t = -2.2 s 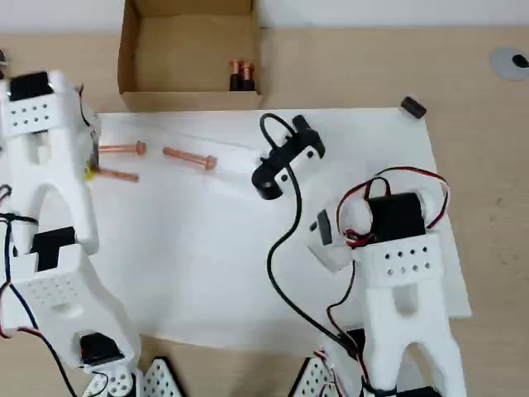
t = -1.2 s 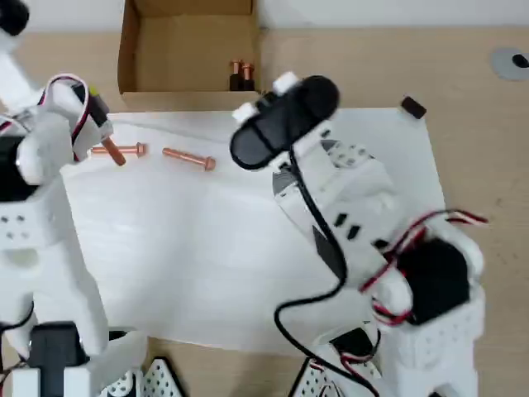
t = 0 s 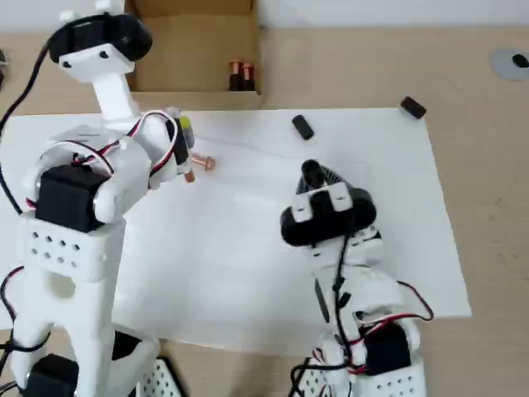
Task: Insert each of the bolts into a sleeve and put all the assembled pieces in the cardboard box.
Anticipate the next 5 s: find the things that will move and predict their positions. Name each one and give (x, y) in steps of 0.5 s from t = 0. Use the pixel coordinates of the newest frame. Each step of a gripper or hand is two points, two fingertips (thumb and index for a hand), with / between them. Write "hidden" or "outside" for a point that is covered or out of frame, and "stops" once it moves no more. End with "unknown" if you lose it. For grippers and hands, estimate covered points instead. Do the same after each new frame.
copper bolt: (182, 146) (192, 140) (197, 140) (195, 137) (204, 138) (217, 145) (226, 149) (215, 160) (221, 183) (224, 179) (227, 175)
black sleeve: (312, 173) (283, 172) (241, 183) (240, 183) (240, 186) (240, 187) (240, 189) (244, 190) stops
left gripper: (172, 122)/(183, 119) (185, 117)/(198, 115) (189, 119)/(202, 118) (185, 115)/(199, 113) (187, 120)/(203, 117) (197, 129)/(214, 126) (206, 132)/(224, 130) (192, 143)/(211, 141) (196, 166)/(217, 165) (200, 163)/(221, 162) (204, 159)/(225, 159)
right gripper: (304, 175)/(322, 168) (274, 174)/(291, 166) (231, 187)/(250, 174) (231, 187)/(250, 174) (231, 190)/(249, 176) (231, 191)/(249, 177) (231, 193)/(249, 179) (234, 194)/(252, 180) stops

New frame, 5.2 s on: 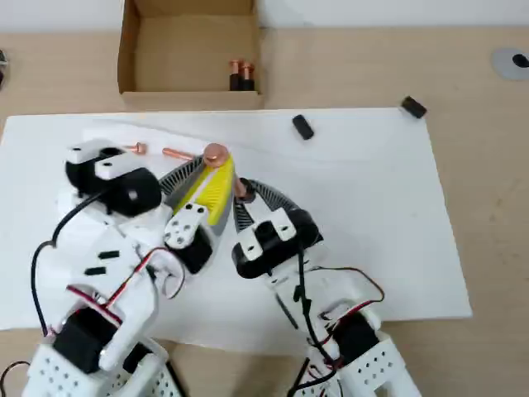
copper bolt: (228, 174) (221, 164) (225, 167) (228, 170) (229, 172) (229, 175) (232, 180) (237, 185) (242, 190) (249, 187) (258, 179)
left gripper: (206, 158)/(226, 158) (198, 150)/(218, 150) (202, 153)/(223, 152) (206, 156)/(227, 155) (208, 159)/(228, 158) (208, 166)/(228, 166) (214, 175)/(233, 176) (226, 185)/(242, 187) (238, 195)/(251, 198) (215, 196)/(226, 197) (169, 191)/(179, 189)
right gripper: (235, 195)/(253, 180) (234, 194)/(252, 180) (234, 195)/(252, 180) (235, 195)/(253, 181) (235, 196)/(253, 182) (236, 196)/(253, 181) (237, 196)/(254, 182) (237, 197)/(255, 182) (237, 197)/(255, 183) (242, 193)/(261, 179) (250, 186)/(269, 171)

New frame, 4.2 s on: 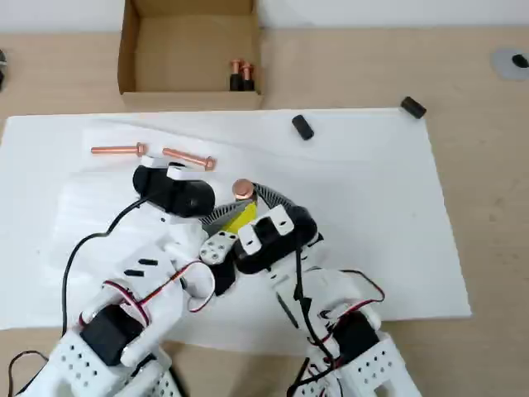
copper bolt: (244, 192) (253, 184) (262, 176) (252, 136) hidden hidden hidden hidden (200, 77) (169, 80) (163, 80)
black sleeve: hidden hidden (269, 178) hidden hidden hidden hidden hidden (201, 88) (174, 91) (169, 91)
left gripper: (242, 198)/(255, 203) (196, 194)/(207, 194) (151, 189)/(160, 185) (134, 193)/(143, 188) (135, 198)/(145, 193) (136, 204)/(146, 199) (137, 205)/(146, 200) (137, 207)/(146, 202) (138, 213)/(147, 208) (138, 213)/(147, 208) (125, 212)/(134, 208)
right gripper: (237, 198)/(255, 184) (245, 190)/(264, 176) (254, 183)/(273, 168) (246, 145)/(264, 133) (231, 93)/(248, 84) (215, 78)/(231, 71) (217, 79)/(234, 74) (214, 83)/(232, 77) (215, 82)/(239, 73) (217, 70)/(242, 61) (237, 82)/(262, 69)

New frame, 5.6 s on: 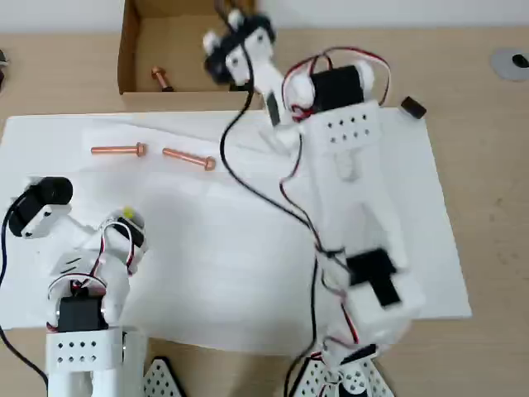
left gripper: (118, 212)/(128, 208) (107, 191)/(116, 193) (91, 181)/(97, 190) (83, 181)/(87, 195) (83, 184)/(87, 200) (84, 189)/(90, 213) (84, 192)/(92, 220) (84, 192)/(92, 220) (85, 195)/(94, 226) (85, 197)/(96, 232) (85, 200)/(98, 238)
right gripper: (269, 136)/(290, 116) (301, 156)/(321, 136) (318, 148)/(338, 127) (347, 133)/(367, 113) (392, 128)/(412, 109) (408, 128)/(429, 108) (404, 127)/(426, 105) (399, 123)/(422, 101) (398, 126)/(421, 103) stops

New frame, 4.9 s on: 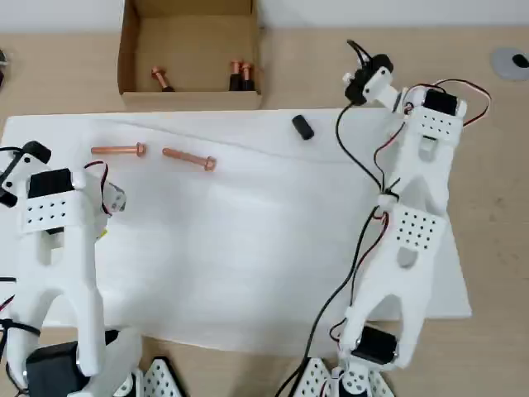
right gripper: (396, 130)/(420, 107) (399, 125)/(422, 102) (365, 127)/(388, 103) (367, 116)/(394, 96) (375, 113)/(403, 94) (386, 113)/(414, 95) (395, 114)/(423, 96) (399, 119)/(425, 99) (401, 128)/(427, 108) (395, 125)/(421, 105) (388, 120)/(414, 100)

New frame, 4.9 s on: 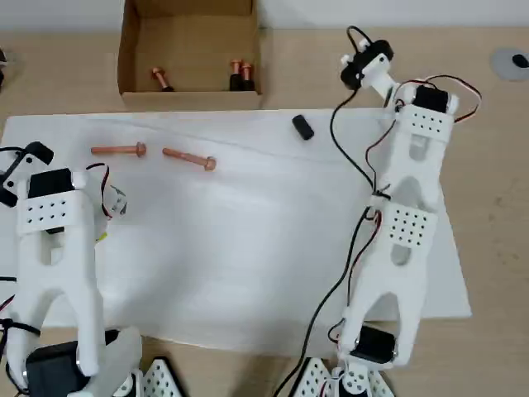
left gripper: (85, 201)/(98, 239) (85, 201)/(98, 239) (85, 201)/(98, 239) (85, 201)/(98, 239) (85, 201)/(98, 239) (85, 201)/(98, 239) (85, 199)/(98, 237) (84, 189)/(97, 226) (84, 180)/(95, 215) (82, 169)/(92, 204) (79, 160)/(86, 194)
right gripper: (388, 121)/(414, 101) (386, 117)/(411, 97) (399, 121)/(425, 100) (407, 119)/(435, 99) (464, 132)/(493, 115) (496, 139)/(525, 124) (492, 140)/(521, 127) (469, 151)/(499, 142) (445, 162)/(477, 156) (425, 170)/(457, 163) (419, 164)/(444, 143)
human hand: outside (372, 103)/(395, 96) (385, 107)/(400, 109) (373, 150)/(388, 147) outside outside outside outside outside outside outside

